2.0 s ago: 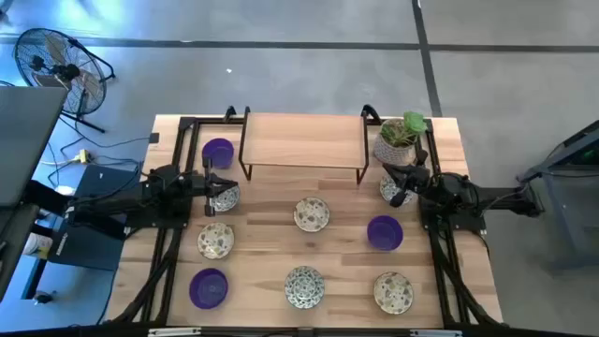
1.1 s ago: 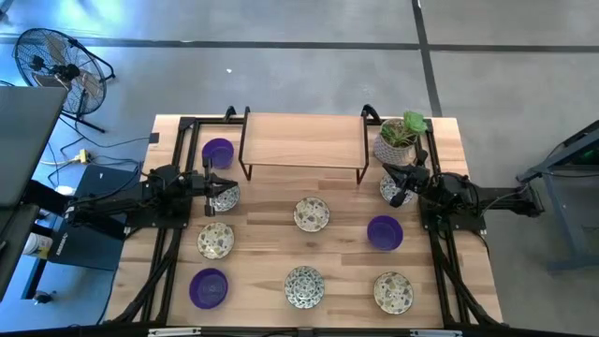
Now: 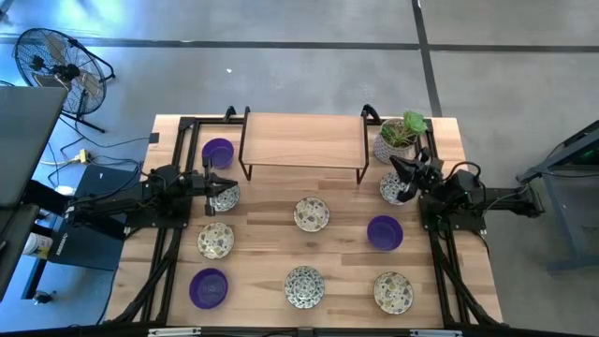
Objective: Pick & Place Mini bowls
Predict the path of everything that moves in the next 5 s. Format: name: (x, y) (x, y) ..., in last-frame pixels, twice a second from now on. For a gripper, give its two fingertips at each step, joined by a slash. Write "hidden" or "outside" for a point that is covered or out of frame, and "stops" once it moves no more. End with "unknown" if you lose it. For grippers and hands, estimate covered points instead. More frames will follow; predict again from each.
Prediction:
robot's right gripper: (390, 157)/(390, 157) (385, 163)/(385, 163) (372, 165)/(372, 165) (363, 182)/(363, 182) (364, 202)/(364, 202) (375, 202)/(377, 199) (387, 200)/(392, 194) stops

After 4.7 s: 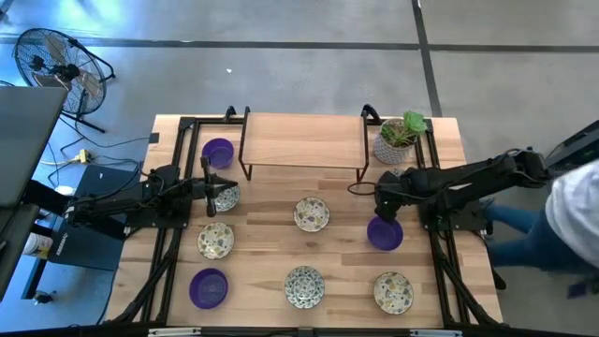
blue-and-white patterned mini bowl: (397, 185) (397, 185) (397, 185) (396, 185) (396, 185) hidden (341, 165) (338, 138) hidden hidden hidden
robot's right gripper: (388, 198)/(392, 193) (388, 198)/(392, 193) (388, 198)/(391, 194) (387, 200)/(388, 199) (381, 200)/(381, 199) (360, 217)/(360, 216) (333, 181)/(334, 180) (340, 150)/(340, 149) (342, 149)/(342, 148) (342, 145)/(342, 144) (340, 144)/(340, 143)

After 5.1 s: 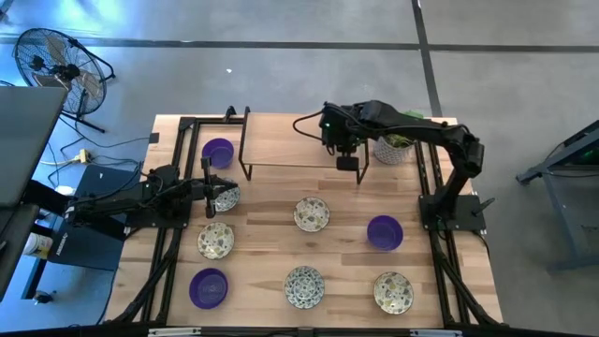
robot's left gripper: (238, 186)/(238, 186) (238, 186)/(238, 186) (237, 191)/(237, 191) (236, 188)/(236, 188) (243, 185)/(243, 185) (248, 191)/(248, 191) (244, 203)/(244, 203) (243, 206)/(243, 207) (241, 203)/(240, 206) (238, 209)/(235, 216) (234, 202)/(230, 214)
robot's right gripper: (340, 146)/(340, 144) (341, 150)/(342, 143) (333, 174)/(333, 173) (338, 197)/(338, 197) (354, 198)/(354, 198) stops

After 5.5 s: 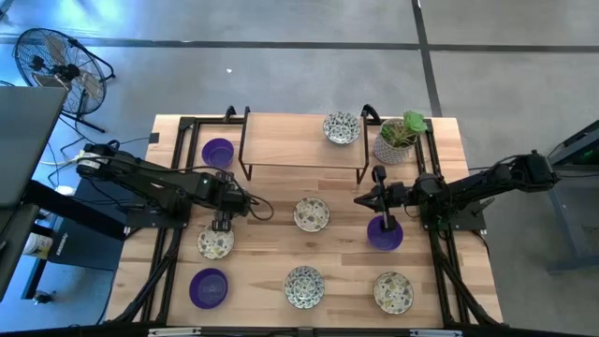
blue-and-white patterned mini bowl: hidden hidden (223, 195) (225, 195) (234, 195) (258, 190) (279, 174) (298, 156) (304, 145) stops
robot's left gripper: (232, 196)/(231, 209) (230, 199)/(230, 211) (231, 206)/(230, 212) (232, 207)/(232, 212) (232, 211)/(231, 212) (253, 211)/(253, 212) (289, 177)/(288, 178) (293, 163)/(293, 164) (294, 158)/(293, 158) stops

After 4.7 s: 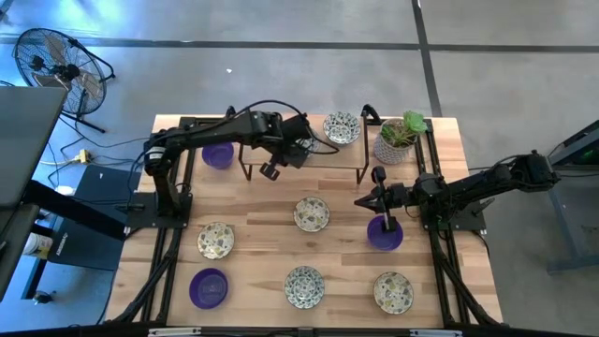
robot's left gripper: (294, 156)/(292, 158) (291, 154)/(287, 159) (292, 148)/(288, 154) (295, 156)/(294, 156) (291, 170)/(291, 171) (281, 182)/(281, 182) (267, 181)/(267, 181) (267, 183)/(267, 184) stops
robot's right gripper: (355, 203)/(355, 203) (355, 203)/(355, 203) (355, 203)/(355, 203) (355, 200)/(355, 200) (339, 184)/(339, 184) (323, 159)/(325, 154) (314, 157)/(315, 148) (313, 158)/(312, 149) (312, 156)/(312, 148) (311, 156)/(310, 148) (309, 155)/(308, 152)

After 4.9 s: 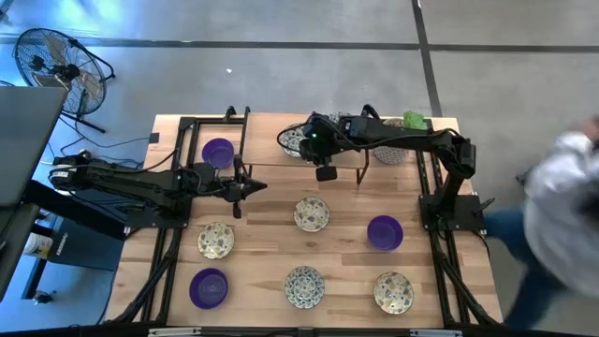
blue-and-white patterned mini bowl: (301, 140) (304, 135) (303, 137) (322, 124) (343, 123) (344, 124) (344, 124) (344, 124) (343, 124) hidden hidden
robot's right gripper: (309, 156)/(308, 151) (307, 151)/(307, 151) (306, 154)/(306, 153) (324, 141)/(324, 140) (341, 138)/(341, 137) (341, 140)/(341, 139) (342, 142)/(342, 135) (346, 140)/(346, 139) (343, 140)/(343, 140) stops

